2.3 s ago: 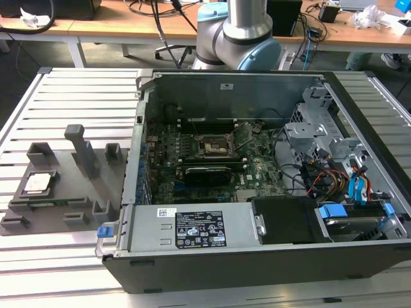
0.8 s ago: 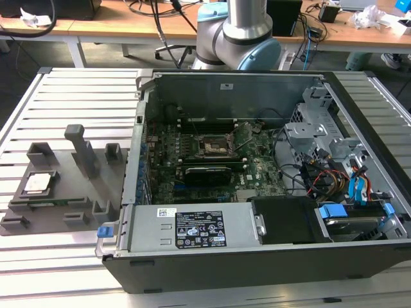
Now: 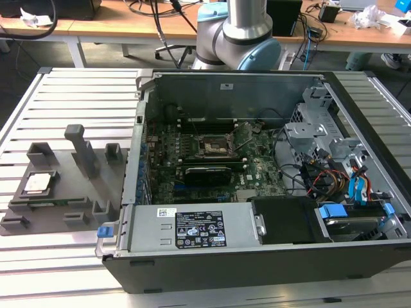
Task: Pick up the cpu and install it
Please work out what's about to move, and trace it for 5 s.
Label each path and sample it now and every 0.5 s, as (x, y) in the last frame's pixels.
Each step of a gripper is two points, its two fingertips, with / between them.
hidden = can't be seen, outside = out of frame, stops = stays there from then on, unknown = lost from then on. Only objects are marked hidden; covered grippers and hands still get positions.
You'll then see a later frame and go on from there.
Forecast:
gripper: outside outside outside outside outside outside outside outside outside stops

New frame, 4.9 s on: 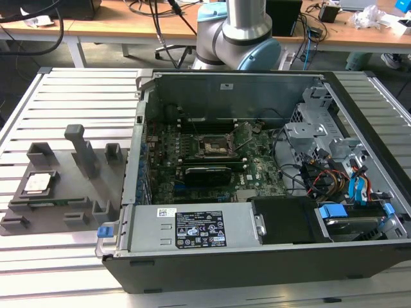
gripper: (0, 128)/outside (1, 129)/outside (1, 129)/outside (2, 130)/outside (3, 131)/outside (3, 132)/outside (4, 133)/outside (4, 133)/outside stops

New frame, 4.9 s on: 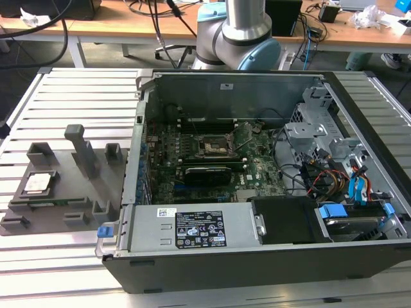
gripper: (6, 136)/outside (7, 137)/outside (7, 137)/outside (8, 138)/outside (9, 139)/outside (9, 140)/outside (10, 141)/outside (10, 141)/outside stops

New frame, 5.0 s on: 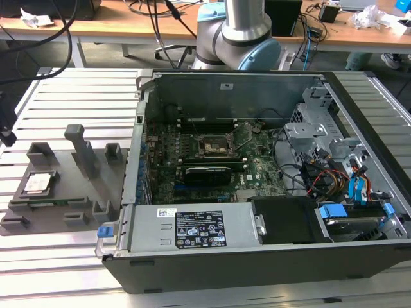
gripper: (12, 144)/outside (13, 144)/outside (13, 145)/outside (14, 146)/outside (14, 146)/outside (15, 147)/outside (15, 148)/outside (16, 148)/outside stops

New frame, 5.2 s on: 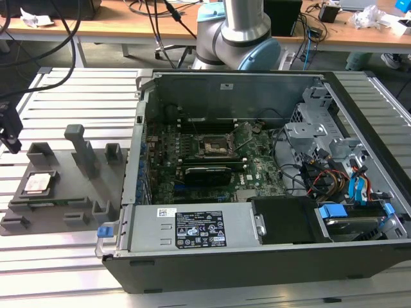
gripper: (17, 151)/outside (18, 152)/outside (19, 152)/outside (19, 153)/outside (20, 154)/outside (20, 155)/outside (21, 156)/outside (22, 158)/outside (25, 161)/outside (31, 161)/(0, 163) (35, 163)/(4, 165)

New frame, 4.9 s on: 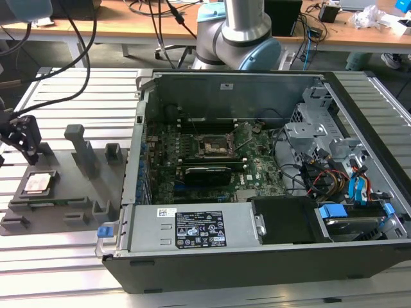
gripper: (34, 162)/(3, 165) (38, 165)/(7, 167) (40, 165)/(9, 168) (41, 166)/(11, 169) (42, 168)/(12, 171) (44, 169)/(14, 172) (46, 170)/(17, 173) (49, 174)/(20, 177) (51, 177)/(22, 180) (52, 179)/(24, 182) (54, 181)/(26, 184)

